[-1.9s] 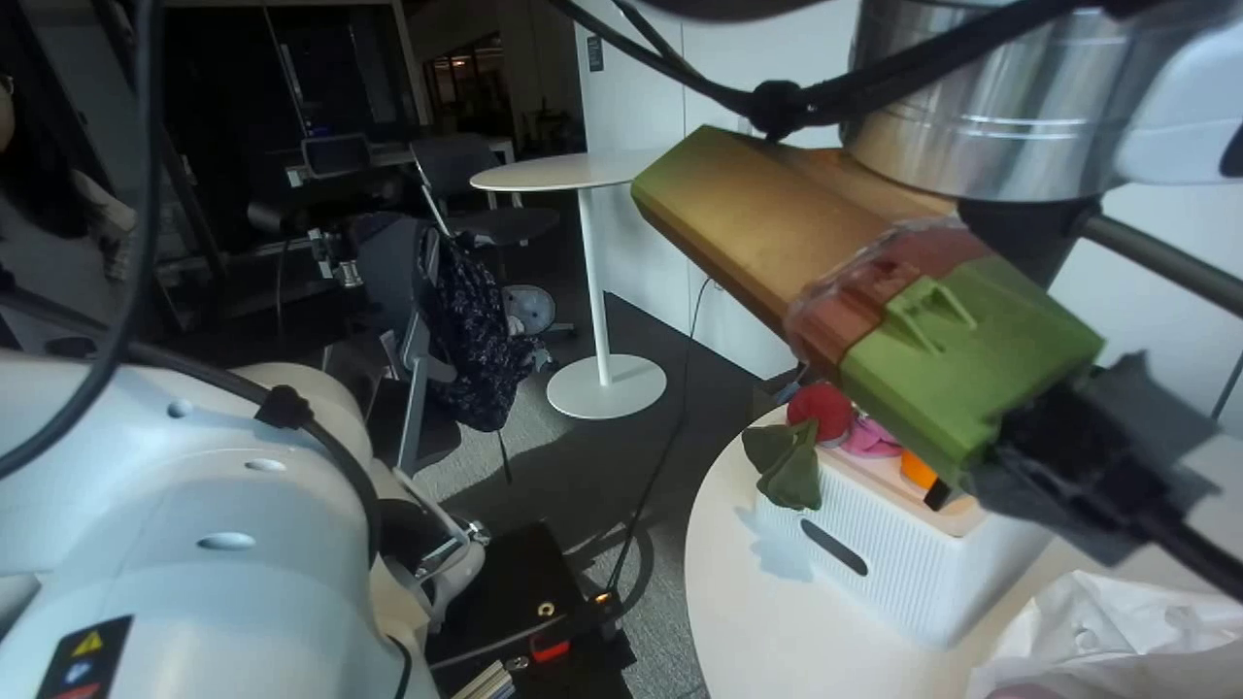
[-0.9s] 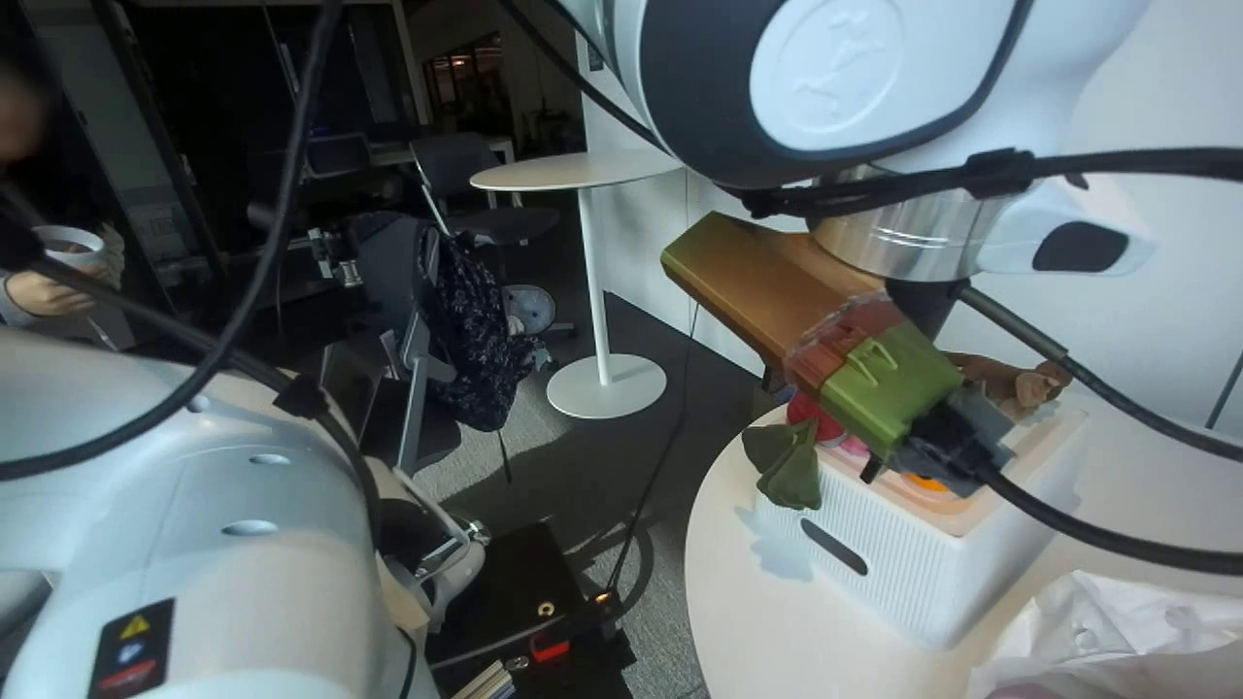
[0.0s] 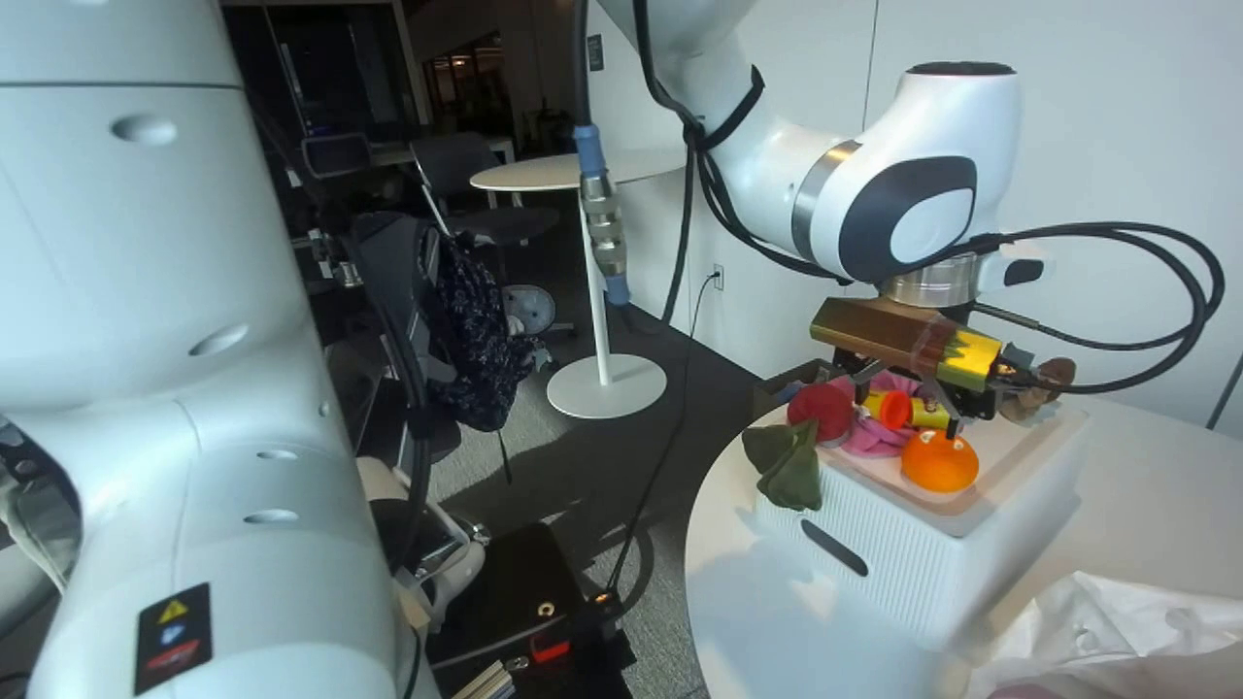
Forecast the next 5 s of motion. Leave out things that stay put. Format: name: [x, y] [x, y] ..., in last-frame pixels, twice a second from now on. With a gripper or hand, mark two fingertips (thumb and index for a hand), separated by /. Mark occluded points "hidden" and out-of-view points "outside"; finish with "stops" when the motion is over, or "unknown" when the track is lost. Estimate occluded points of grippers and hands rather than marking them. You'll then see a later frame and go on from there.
orange fruit: [940, 462] [940, 462] [947, 462] [953, 464] [1013, 519] [1045, 609] [1051, 695] hidden hidden hidden hidden
human hand: outside outside outside outside outside outside outside [106, 420]/[116, 444] [43, 330]/[64, 359] outside outside
gripper: [948, 432]/[863, 402] [1000, 467]/[912, 435] [985, 483]/[903, 449] [977, 490]/[911, 460] [1053, 522]/[974, 483] [1071, 672]/[982, 598] outside outside outside/[1055, 666] [1005, 530]/[910, 464] [857, 382]/[787, 350]

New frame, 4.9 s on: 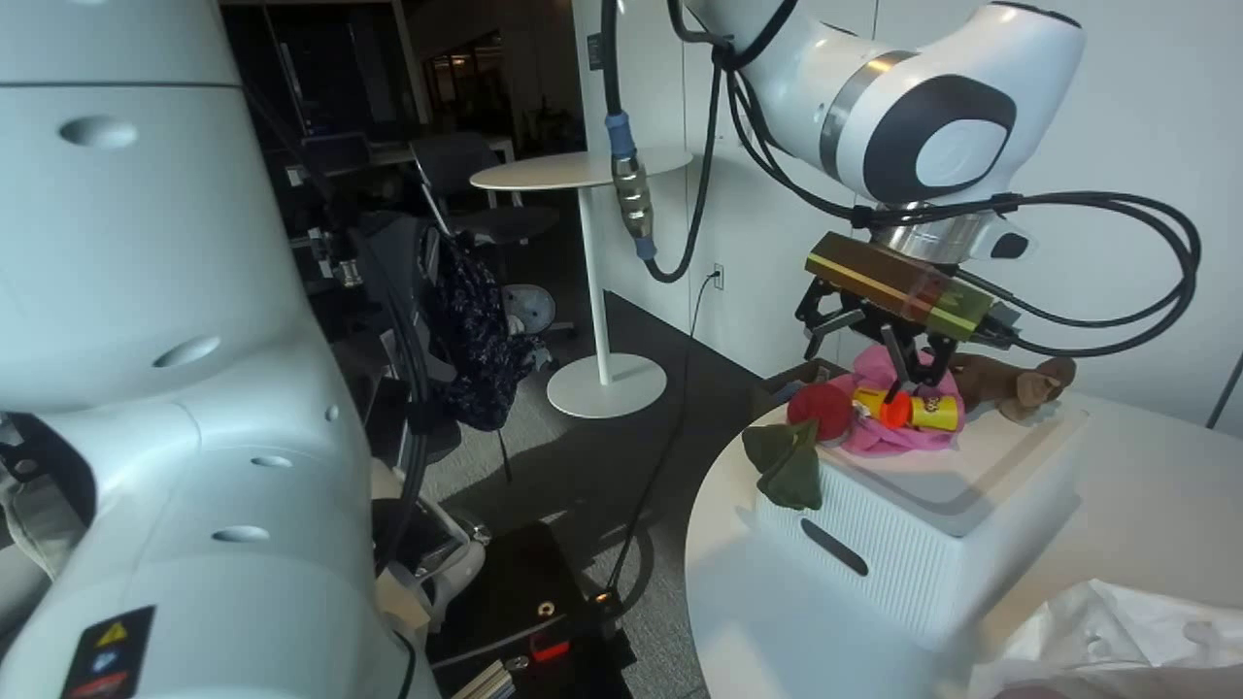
red plush radish with green leaves: [802, 439] [802, 439] [808, 441] [814, 444] [825, 461] [891, 500] [1039, 606] hidden hidden hidden hidden
gripper: [890, 402]/[815, 363] [813, 380]/[748, 365] [823, 389]/[760, 397] [848, 402]/[801, 416] [819, 426]/[802, 428] [927, 442]/[907, 440] [1092, 598]/[1061, 589] outside/[1118, 697] outside outside outside/[1163, 665]

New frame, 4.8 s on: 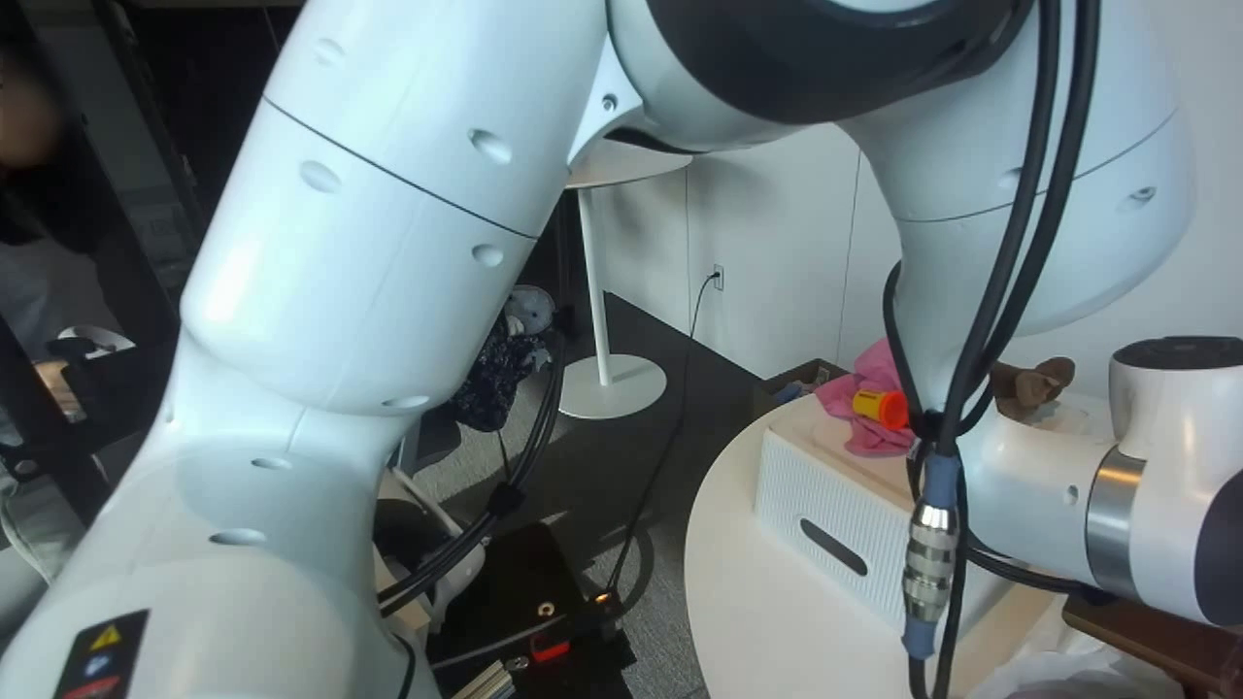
yellow tub with orange-red lid: [884, 408] [884, 408] [884, 408] [884, 408] [884, 408] [884, 408] [884, 408] [887, 409] [891, 410] [922, 422] [1039, 460]
yellow tub with pink lid: hidden [938, 412] [938, 412] [938, 412] [938, 412] [938, 412] [938, 412] [942, 413] [950, 414] [965, 415] hidden
gripper: outside [1208, 645]/[1061, 598] [949, 419]/[862, 400] [868, 373]/[800, 365] [933, 373]/[859, 379] [891, 387]/[826, 392] [910, 390]/[845, 400] [914, 407]/[856, 418] [909, 411]/[869, 420] [937, 425]/[892, 431] [1059, 474]/[996, 466]

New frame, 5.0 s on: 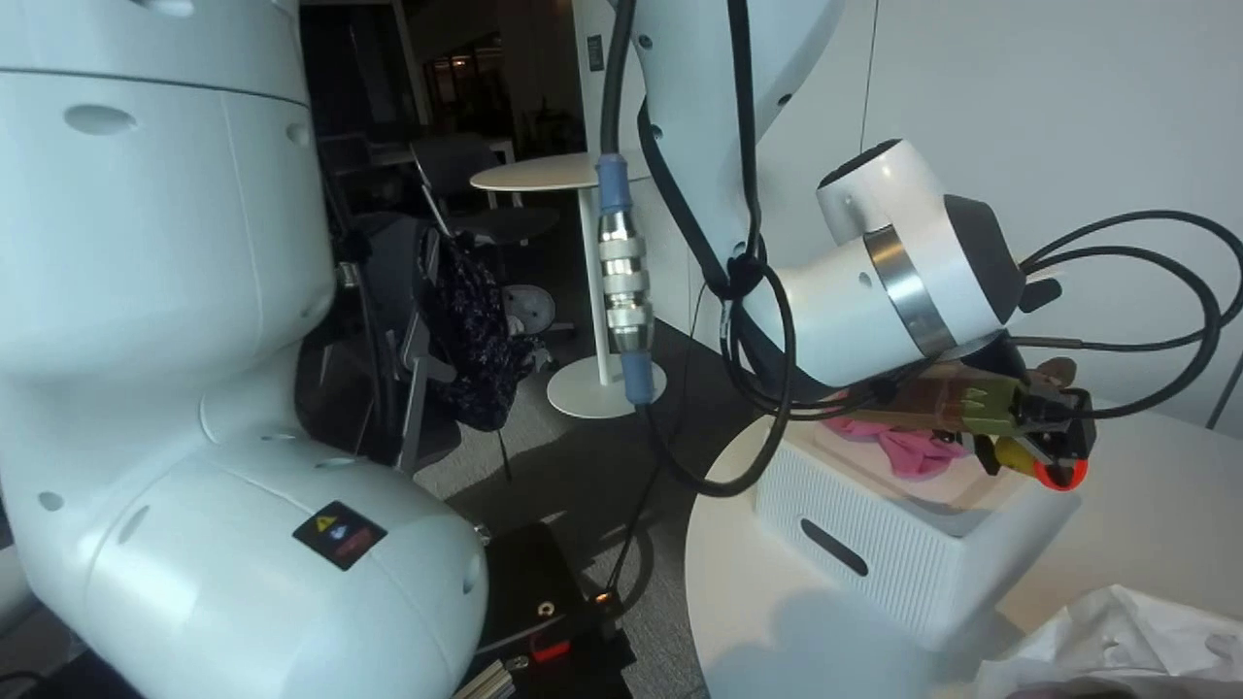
gripper: [1059, 474]/[996, 466] [1170, 666]/[1085, 629] outside outside outside/[1147, 697] outside/[1105, 696] outside outside [1112, 627]/[1000, 573] [963, 423]/[885, 390] [923, 393]/[860, 361]

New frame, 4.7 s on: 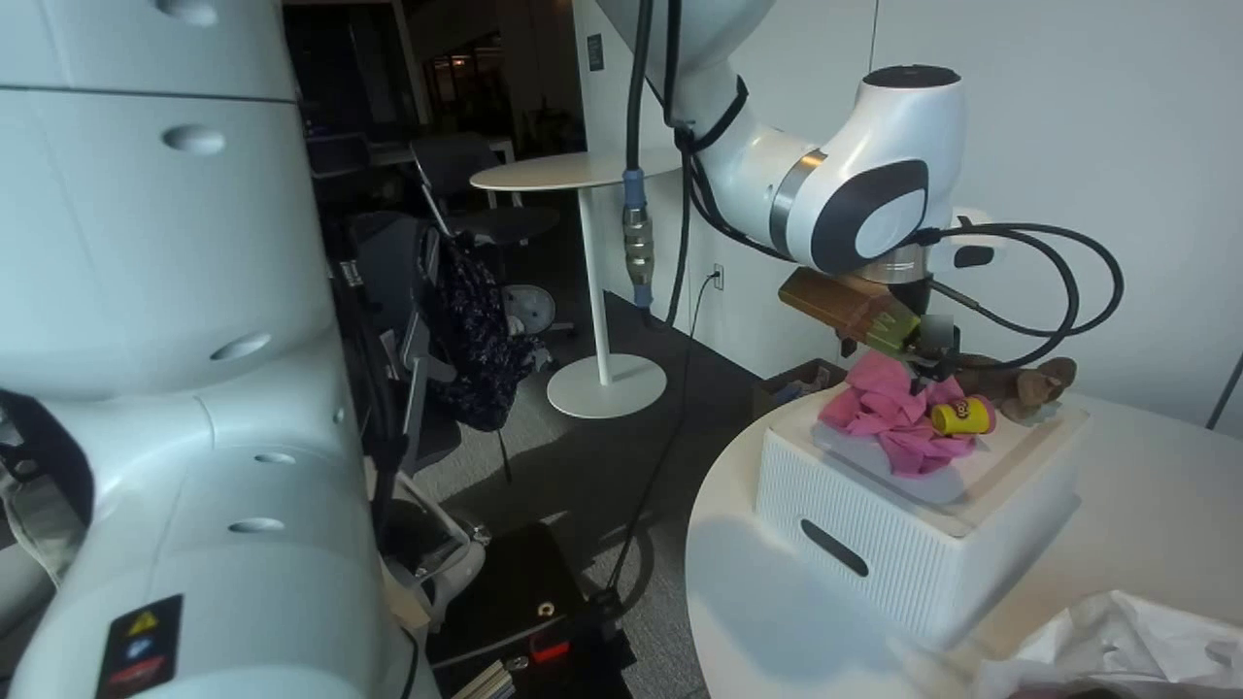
yellow tub with pink lid: [963, 415] [963, 415] [967, 415] [971, 415] [983, 416] stops
pink cloth: [897, 415] [897, 415] [902, 419] [907, 423] [904, 424] [895, 425] [888, 423] [992, 444] [1119, 474] [1168, 566] [1138, 650]
gripper: [916, 389]/[851, 356] [946, 414]/[880, 385] [989, 430]/[920, 402] [980, 431]/[934, 411] [963, 423]/[957, 421] [948, 422]/[942, 419] [937, 407]/[932, 404] [997, 384]/[990, 382] [1188, 359]/[1176, 357] outside outside

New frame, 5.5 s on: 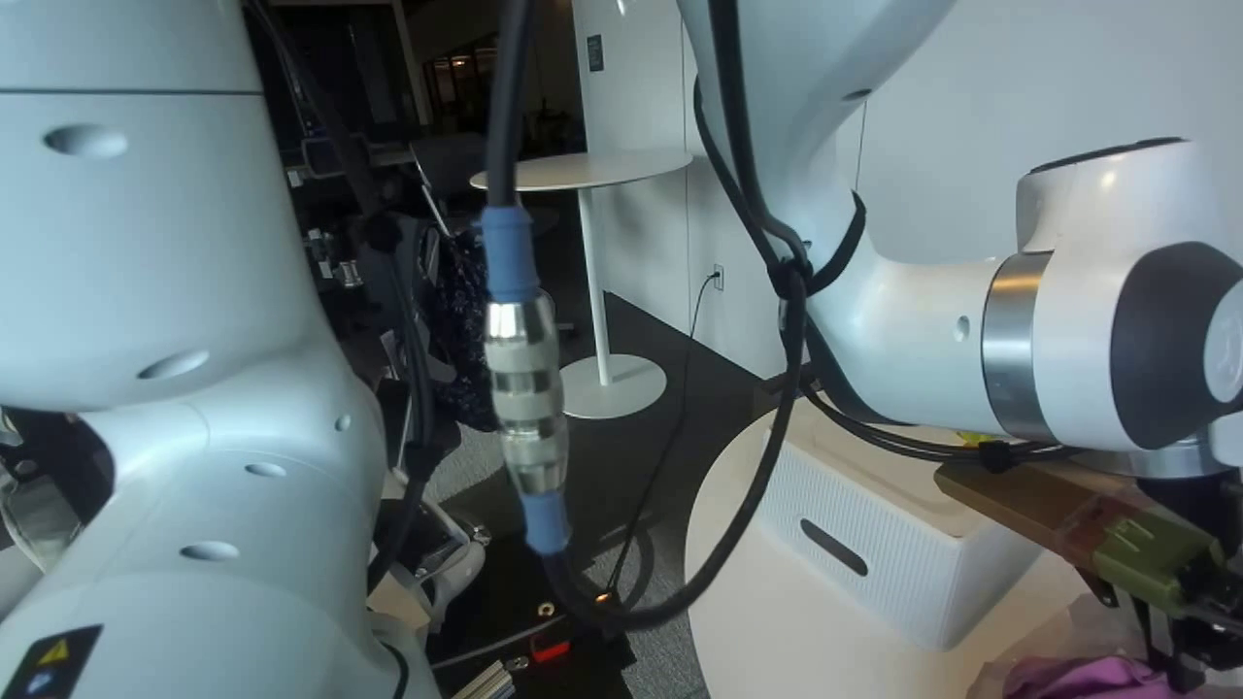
yellow tub with pink lid: [989, 421] hidden hidden [989, 421] [989, 421] [989, 421] [989, 421] [989, 421] [998, 424] [1013, 429] [1025, 433]
human hand: outside outside [126, 439]/[136, 456] outside outside outside outside outside outside outside [105, 258]/[138, 284]
gripper: [1185, 678]/[1173, 671] outside outside outside outside [1111, 512]/[996, 475] [940, 396]/[867, 368] [951, 397]/[884, 367] [996, 429]/[925, 400] [1016, 433]/[965, 415] [1059, 440]/[1018, 426]

